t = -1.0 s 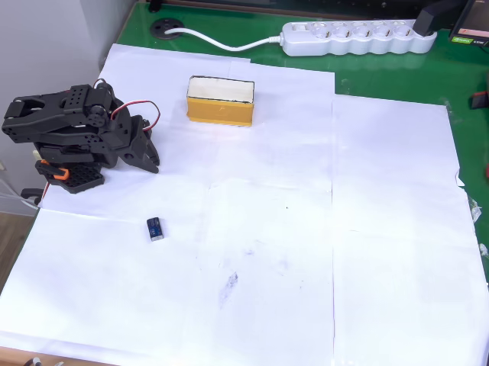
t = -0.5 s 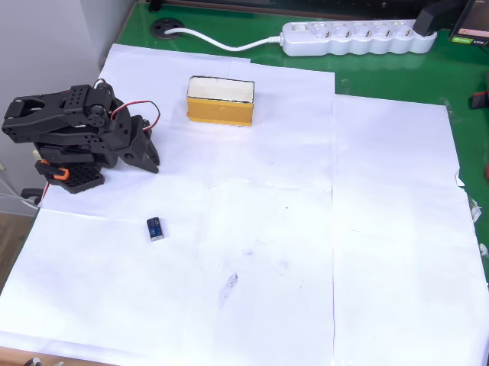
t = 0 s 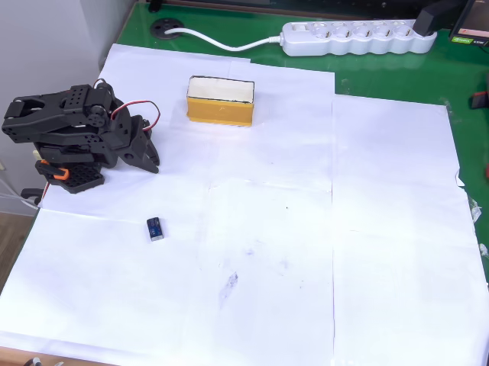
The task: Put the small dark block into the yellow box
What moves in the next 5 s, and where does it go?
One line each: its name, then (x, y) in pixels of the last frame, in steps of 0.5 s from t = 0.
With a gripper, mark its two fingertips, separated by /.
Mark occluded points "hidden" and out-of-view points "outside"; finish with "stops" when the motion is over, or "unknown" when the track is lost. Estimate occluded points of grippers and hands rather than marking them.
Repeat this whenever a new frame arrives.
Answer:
small dark block: (155, 229) (155, 229) (155, 229) (155, 229) (155, 229) (155, 229) (155, 229) (155, 229) (153, 230) (147, 231) (171, 187)
black robot gripper: (157, 172)/(159, 165) (157, 172)/(159, 165) (164, 173)/(180, 157) (171, 174)/(202, 150) (154, 210)/(189, 180) (144, 230)/(179, 201) (142, 231)/(176, 210) (140, 233)/(173, 219) (143, 235)/(163, 227) (139, 234)/(155, 229) (165, 194)/(181, 186)

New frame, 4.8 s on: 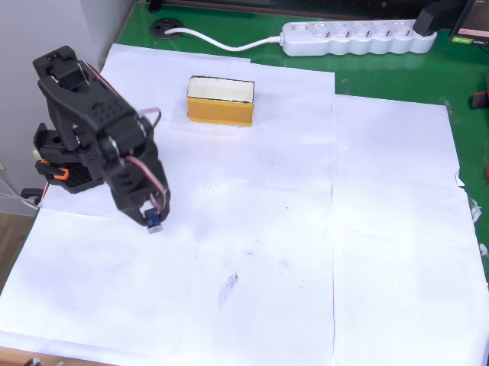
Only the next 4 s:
small dark block: (153, 220) (199, 138) (222, 73) (212, 91) (219, 85) hidden hidden hidden hidden
black robot gripper: (145, 225)/(162, 220) (195, 148)/(209, 135) (218, 83)/(224, 70) (209, 99)/(213, 86) (217, 94)/(219, 80) (221, 89)/(221, 60) (217, 90)/(214, 51) (192, 126)/(190, 101) (163, 173)/(164, 165)

